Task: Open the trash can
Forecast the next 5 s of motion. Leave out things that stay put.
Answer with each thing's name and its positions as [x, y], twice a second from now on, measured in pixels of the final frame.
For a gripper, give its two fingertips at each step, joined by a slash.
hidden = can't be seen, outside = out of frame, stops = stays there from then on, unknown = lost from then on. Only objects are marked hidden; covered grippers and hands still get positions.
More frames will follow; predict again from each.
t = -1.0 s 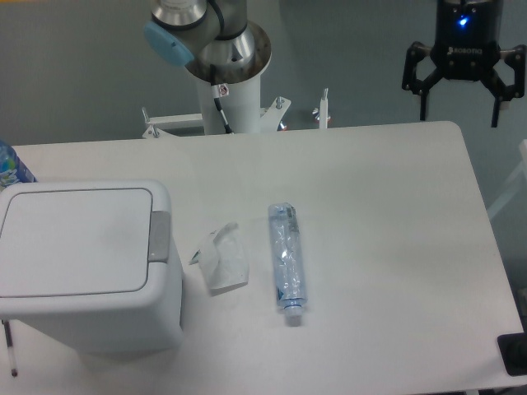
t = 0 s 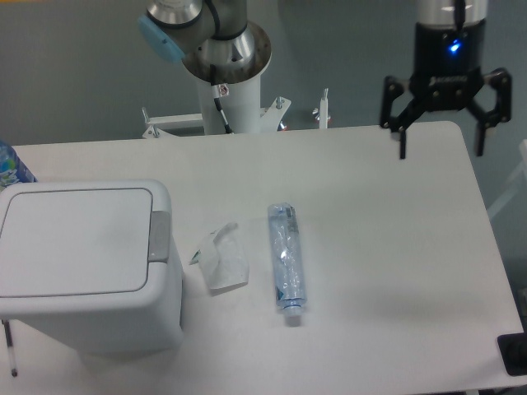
gripper: [476, 153]/[406, 156] [389, 189]/[321, 193] [306, 213]/[244, 214] [273, 223]/[213, 222] [253, 237]/[193, 235] [240, 243]/[180, 239] [228, 245]/[167, 241] stops

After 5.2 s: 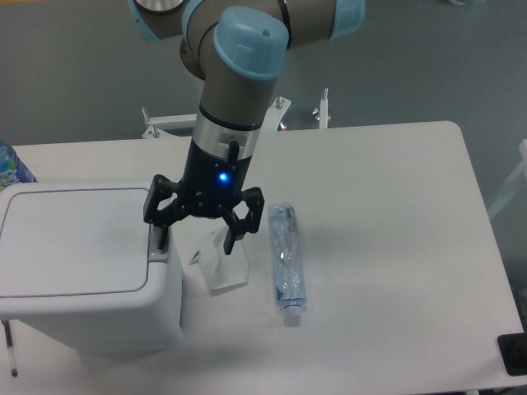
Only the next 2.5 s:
white trash can lid: [75, 241] [75, 241] [51, 232] [8, 217] [7, 224] [7, 224]
gripper: [226, 248]/[165, 244] [226, 249]/[166, 244] [227, 250]/[166, 246] [228, 252]/[167, 248] [271, 242]/[203, 239] [386, 212]/[318, 217]

